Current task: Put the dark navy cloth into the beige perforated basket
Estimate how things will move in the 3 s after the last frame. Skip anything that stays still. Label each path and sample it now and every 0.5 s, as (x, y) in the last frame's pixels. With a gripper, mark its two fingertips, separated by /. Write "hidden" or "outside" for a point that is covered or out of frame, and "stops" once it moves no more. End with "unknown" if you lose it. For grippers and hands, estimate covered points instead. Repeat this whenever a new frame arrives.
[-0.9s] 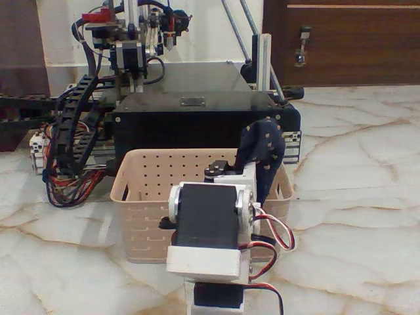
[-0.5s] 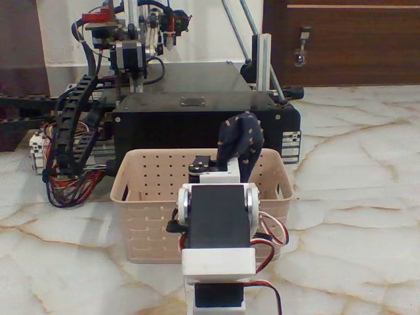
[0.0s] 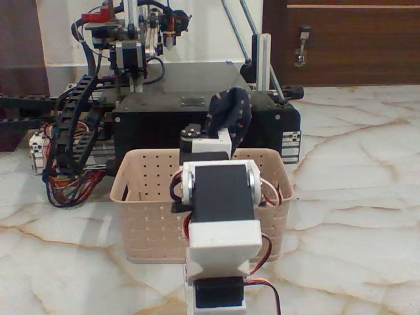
dark navy patterned cloth: (226, 128) (220, 94) (218, 130) (211, 184) hidden hidden hidden
robot gripper: (224, 117)/(216, 118) (220, 84)/(213, 80) (224, 120)/(208, 118) (225, 135)/(203, 132) (225, 145)/(203, 141) (223, 162)/(208, 158) (222, 179)/(212, 175)

